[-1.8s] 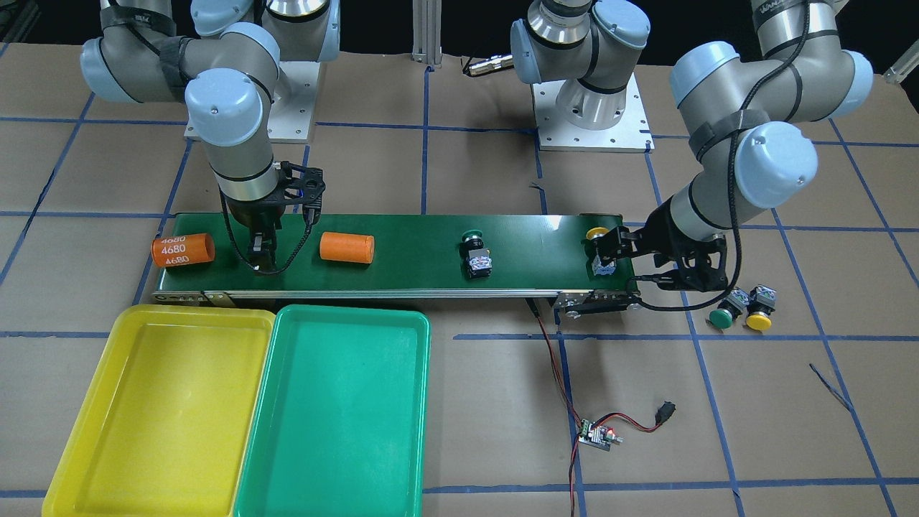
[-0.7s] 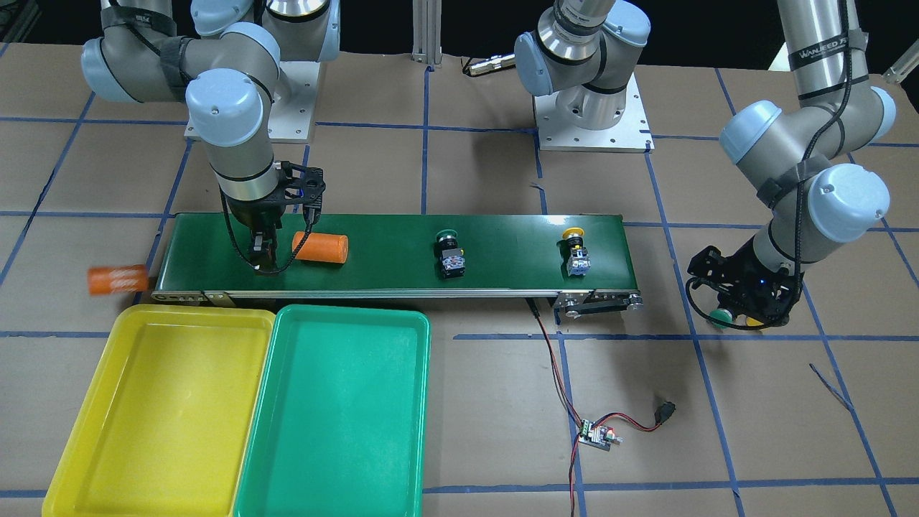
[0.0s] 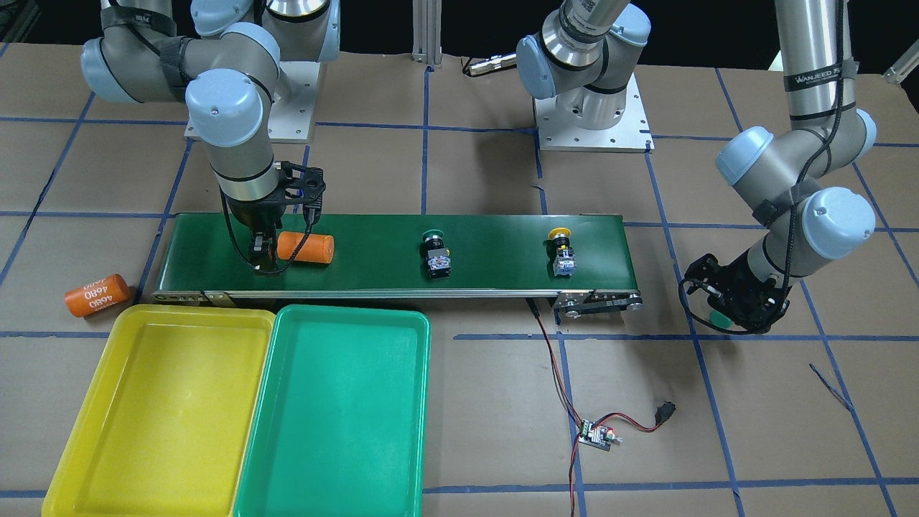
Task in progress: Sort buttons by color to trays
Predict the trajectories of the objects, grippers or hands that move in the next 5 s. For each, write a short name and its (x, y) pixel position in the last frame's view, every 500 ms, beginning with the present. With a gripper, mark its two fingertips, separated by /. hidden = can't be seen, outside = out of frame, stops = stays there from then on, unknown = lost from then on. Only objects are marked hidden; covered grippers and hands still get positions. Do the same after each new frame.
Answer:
plain orange cylinder: (306, 248) (295, 248) (284, 248) (273, 247) (262, 247) (250, 247) (239, 247) (229, 246) (219, 246) (210, 246) (201, 247)
green push button: (435, 254) (425, 254) (414, 254) (404, 254) (393, 254) (383, 254) (374, 254) (364, 254) (354, 254) (344, 254) (334, 254)
yellow push button: (561, 251) (551, 251) (541, 252) (531, 252) (521, 253) (511, 253) (501, 253) (491, 253) (482, 253) (473, 253) (464, 253)
green push button: (728, 307) (728, 307) (725, 303) (722, 297) (712, 290) (668, 275) (624, 259) (611, 256) (601, 257) (591, 258) (581, 258)
robot's left gripper: (734, 319)/(690, 291) (734, 325)/(692, 296) (724, 324)/(701, 308) (722, 322)/(703, 311) (717, 305)/(695, 300) (678, 288)/(655, 287) (634, 275)/(612, 276) (622, 266)/(601, 268) (637, 265)/(596, 268) (719, 276)/(662, 280) (807, 290)/(753, 282)
robot's right gripper: (278, 229)/(274, 273) (278, 229)/(274, 273) (278, 229)/(274, 273) (278, 229)/(274, 273) (278, 229)/(274, 273) (278, 229)/(275, 273) (279, 229)/(275, 273) (281, 229)/(273, 273) (289, 230)/(259, 269) (296, 232)/(245, 255) (300, 236)/(244, 244)

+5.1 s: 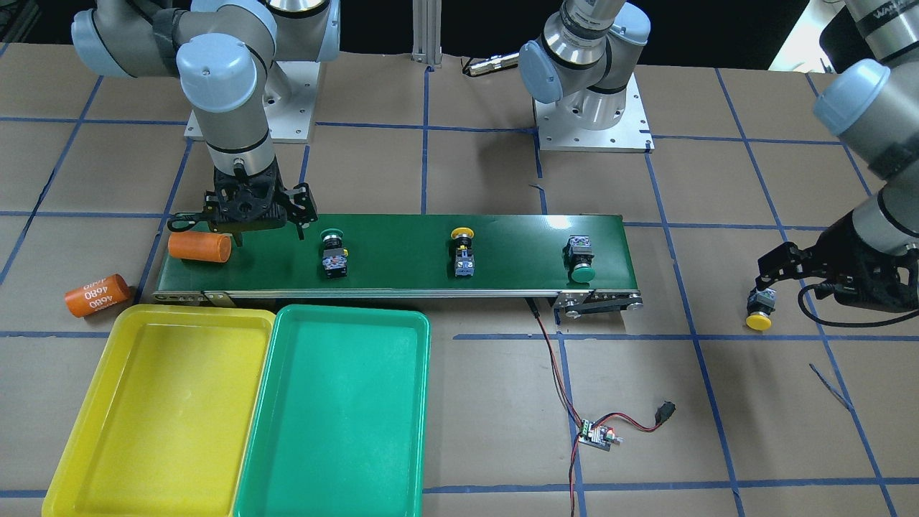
plain orange cylinder: (200, 247) (189, 247) (179, 246) (168, 246) (155, 246) (150, 244) (145, 242) stops
green push button: (333, 254) (324, 254) (315, 254) (306, 254) (302, 253) (299, 254) (296, 255) (292, 273) (287, 313) (299, 347) (327, 375)
yellow push button: (462, 253) (453, 253) (443, 253) (434, 253) (426, 253) (417, 253) (409, 253) (400, 253) (392, 253) (383, 253) (374, 253)
green push button: (580, 258) (571, 258) (562, 258) (553, 258) (545, 258) (536, 258) (528, 258) (519, 258) (511, 258) (502, 258) (493, 258)
yellow push button: (760, 307) (760, 307) (760, 307) (760, 307) (770, 303) (734, 293) (693, 282) (660, 272) (639, 264) (624, 260) (614, 261)
robot's left gripper: (810, 293)/(757, 285) (811, 308)/(761, 294) (790, 314)/(745, 298) (777, 316)/(738, 301) (777, 310)/(758, 304) (755, 295)/(733, 291) (705, 279)/(683, 279) (659, 269)/(638, 270) (639, 260)/(619, 262) (632, 257)/(612, 259) (644, 256)/(606, 261)
robot's right gripper: (300, 236)/(244, 243) (301, 240)/(245, 240) (306, 240)/(251, 241) (313, 245)/(260, 247) (314, 247)/(262, 249) (315, 247)/(263, 249) (314, 251)/(279, 254) (305, 256)/(287, 258) (297, 300)/(277, 303) (300, 342)/(275, 346) (315, 330)/(255, 339)

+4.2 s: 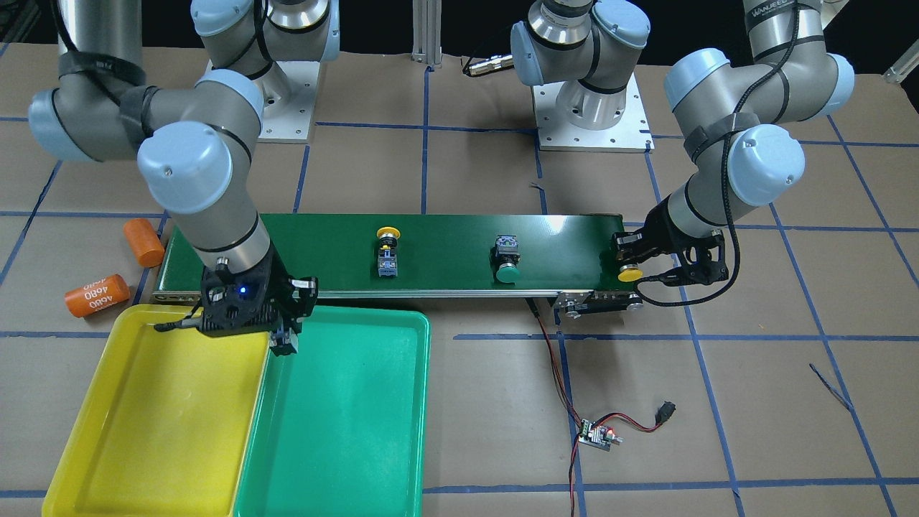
green push button: (284, 333) (313, 361) (341, 388) (346, 393) stops
yellow push button: (388, 253) (379, 253) (369, 253) (360, 253) (350, 253) (339, 253) (329, 253) (319, 253) (299, 262) (261, 291) (224, 320)
green push button: (507, 258) (498, 258) (489, 258) (479, 258) (470, 258) (460, 258) (450, 258) (440, 258) (430, 258) (421, 258) (411, 258)
yellow push button: (629, 260) (619, 261) (609, 261) (600, 261) (591, 261) (582, 261) (572, 261) (562, 261) (552, 261) (543, 261) (533, 261)
robot's left gripper: (634, 258)/(614, 260) (635, 257)/(609, 260) (664, 258)/(616, 265) (693, 256)/(636, 261) (652, 225)/(584, 222) (643, 215)/(577, 211) (649, 208)/(585, 205) stops
robot's right gripper: (298, 330)/(278, 332) (308, 340)/(265, 346) (307, 309)/(248, 318) (288, 261)/(229, 268) (293, 241)/(237, 248) (301, 237)/(246, 241) (327, 232)/(273, 235) (337, 238)/(286, 241) (331, 244)/(293, 246) (309, 254)/(290, 256) (238, 314)/(217, 316)

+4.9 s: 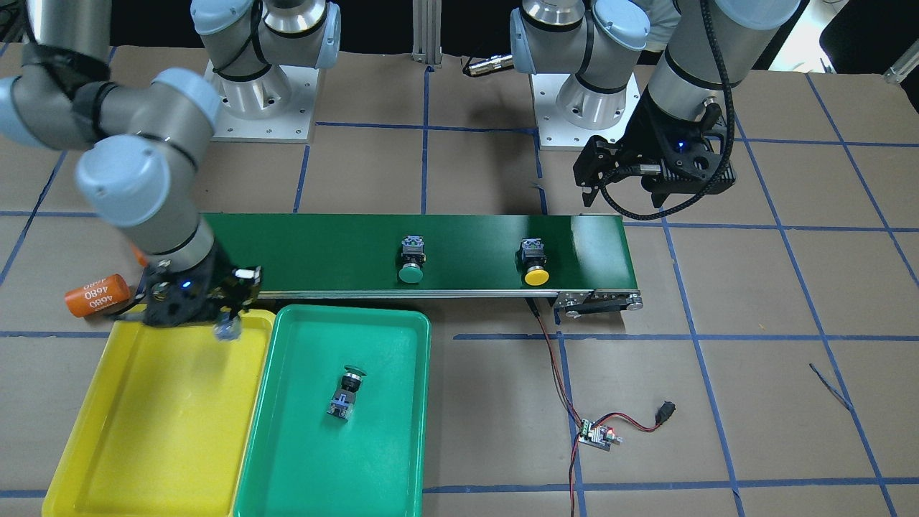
yellow push button: (228, 316) (196, 348) (167, 378) stops
green push button: (412, 258) (402, 258) (391, 258) (383, 258) (374, 258) (361, 258) (351, 258) (341, 258) (332, 258) (327, 260) (324, 282)
yellow push button: (534, 261) (524, 261) (515, 261) (507, 261) (498, 261) (485, 261) (475, 261) (466, 261) (457, 261) (448, 261) (439, 261)
robot's right gripper: (251, 303)/(231, 305) (183, 361)/(162, 365) (191, 354)/(140, 363) (219, 317)/(161, 326) (277, 268)/(223, 274) (295, 253)/(243, 259) (327, 246)/(274, 250) (351, 241)/(299, 243) (355, 240)/(304, 242) (343, 246)/(319, 247) (342, 275)/(318, 277)

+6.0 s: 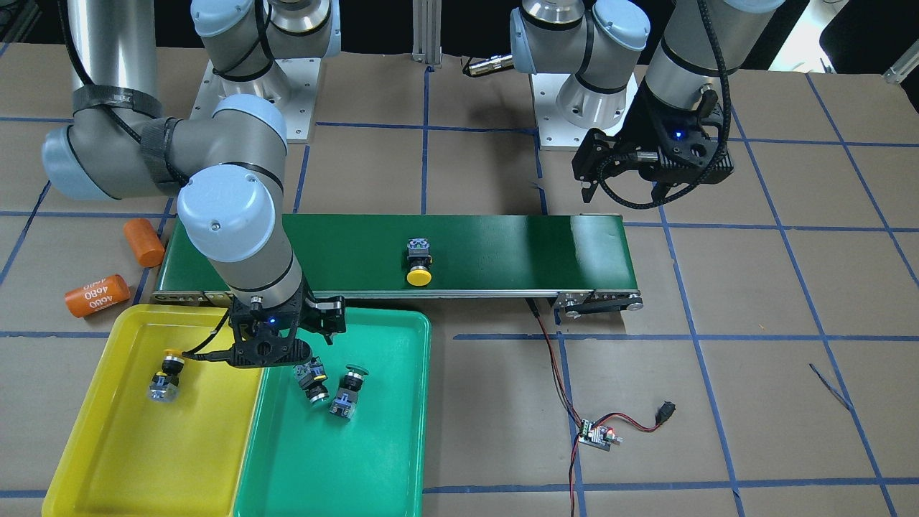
yellow push button: (418, 261) (409, 261) (400, 261) (391, 261) (381, 261) (372, 262) (364, 263) (356, 265) (316, 299) (253, 354) (216, 387)
robot's right gripper: (327, 339)/(285, 342) (323, 308)/(263, 314) (312, 252)/(257, 257) (314, 248)/(261, 252) (339, 243)/(287, 245) (375, 233)/(324, 234) (380, 235)/(333, 235) (369, 240)/(346, 241) (355, 259)/(335, 260) (264, 323)/(242, 325) (232, 353)/(197, 358)

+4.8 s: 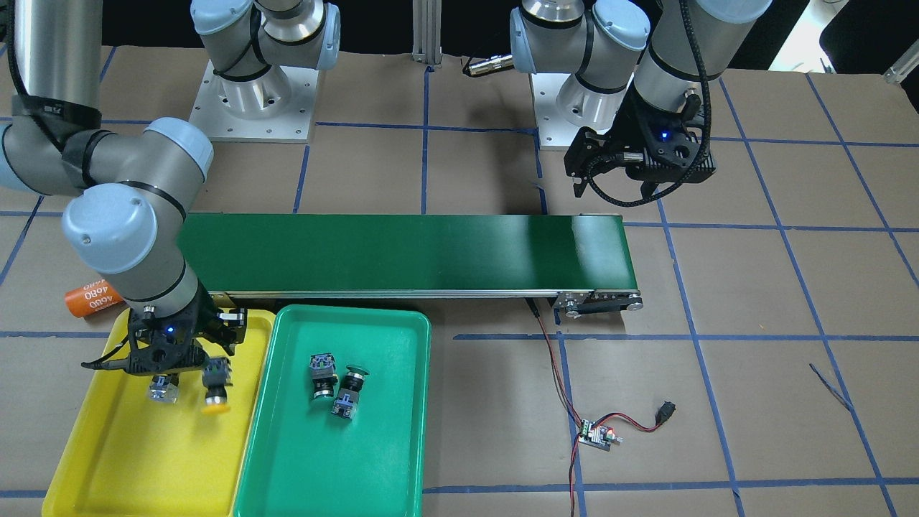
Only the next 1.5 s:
robot's right gripper: (232, 348)/(208, 351) (243, 342)/(183, 350) (283, 270)/(215, 278) (287, 202)/(213, 209)

